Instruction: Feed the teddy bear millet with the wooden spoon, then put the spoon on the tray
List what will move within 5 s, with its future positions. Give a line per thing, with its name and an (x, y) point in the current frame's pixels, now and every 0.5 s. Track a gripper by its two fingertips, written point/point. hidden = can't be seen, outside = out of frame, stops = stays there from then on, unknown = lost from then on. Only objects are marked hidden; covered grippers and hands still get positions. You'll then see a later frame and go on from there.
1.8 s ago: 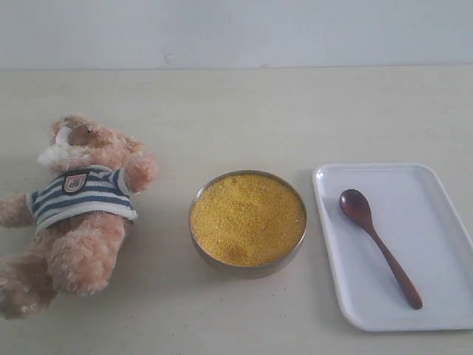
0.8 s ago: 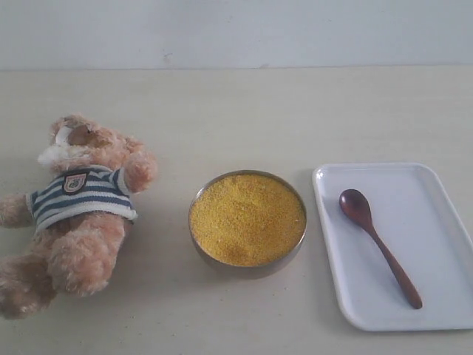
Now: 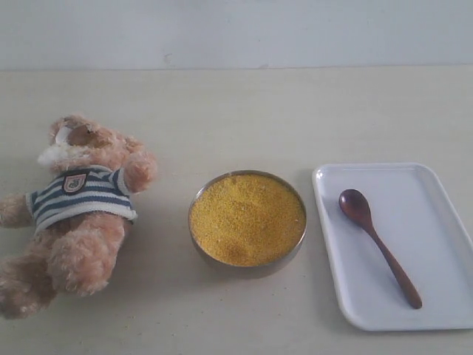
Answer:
teddy bear in striped shirt: (75, 211) (75, 211) (75, 211) (76, 207) (79, 198) (81, 190) stops
dark wooden spoon: (379, 244) (379, 244) (379, 244) (379, 244) (379, 244) (380, 244) (382, 243) (382, 243) (378, 214) (353, 184) hidden
robot's left gripper: outside outside (51, 187)/(101, 171) (39, 223)/(108, 213) (60, 231)/(89, 233) (57, 202)/(78, 220) stops
robot's right gripper: outside (390, 87)/(391, 87) (369, 166)/(418, 165) (354, 156)/(427, 160) (386, 216)/(459, 208) (376, 261)/(442, 246) (388, 255)/(394, 253) (372, 258)/(408, 246) (386, 260)/(393, 258) (362, 197)/(366, 191) (332, 172)/(331, 164)

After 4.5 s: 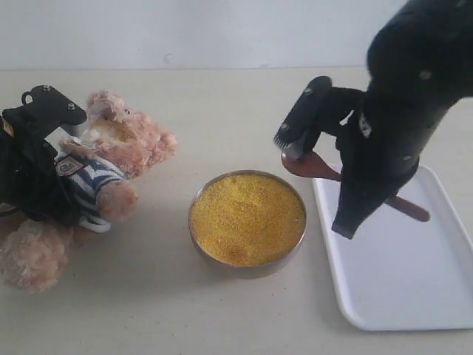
teddy bear in striped shirt: (81, 188) (81, 188) (81, 188) (83, 185) (84, 183) (84, 183) (87, 192) (96, 217) (98, 212) stops
dark wooden spoon: (353, 184) hidden hidden hidden hidden (287, 217) (264, 213) (211, 183) (197, 186) (170, 181) (159, 167)
metal bowl of millet: (248, 223) (248, 223) (248, 223) (246, 224) (241, 224) (233, 224) stops
robot's left gripper: (57, 199)/(78, 217) (57, 199)/(78, 217) (58, 199)/(80, 217) (59, 195)/(81, 213) (59, 195)/(81, 213) (60, 194)/(81, 212) (58, 201)/(79, 219) (83, 223)/(99, 245) (86, 216)/(102, 238) stops
robot's right gripper: (362, 197)/(366, 191) (332, 172)/(331, 164) (302, 162)/(300, 155) (310, 194)/(307, 187) (314, 214)/(311, 206) (296, 226)/(295, 218) (288, 235)/(289, 228) (219, 201)/(224, 196) (206, 204)/(211, 200) (177, 199)/(183, 195) (150, 193)/(156, 190)

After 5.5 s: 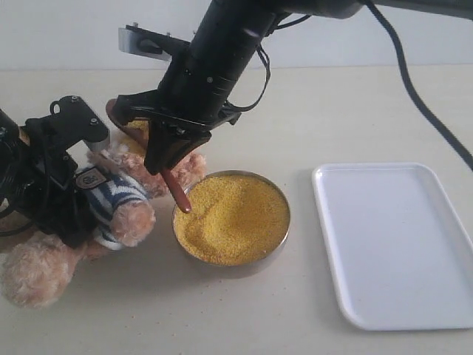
teddy bear in striped shirt: (96, 207) (97, 205) (97, 205) (97, 203) (74, 195) (59, 189) (64, 193) (63, 198) (59, 195) stops
dark wooden spoon: (148, 152) (136, 152) (135, 157) (159, 132) (304, 173) (386, 221) (370, 226) stops
robot's left gripper: (80, 208)/(96, 231) (81, 206)/(98, 228) (81, 206)/(98, 228) (81, 205)/(97, 227) (35, 206)/(65, 213) (36, 205)/(67, 209) (56, 210)/(86, 214) (32, 208)/(101, 215) (31, 141)/(58, 141) outside outside
robot's right gripper: (151, 170)/(157, 169) (132, 168)/(139, 168) (127, 174)/(134, 176) (156, 151)/(162, 153) (380, 204)/(387, 203) (385, 234)/(413, 230) (371, 195)/(429, 192) (369, 191)/(428, 189) (411, 135)/(419, 135) outside outside

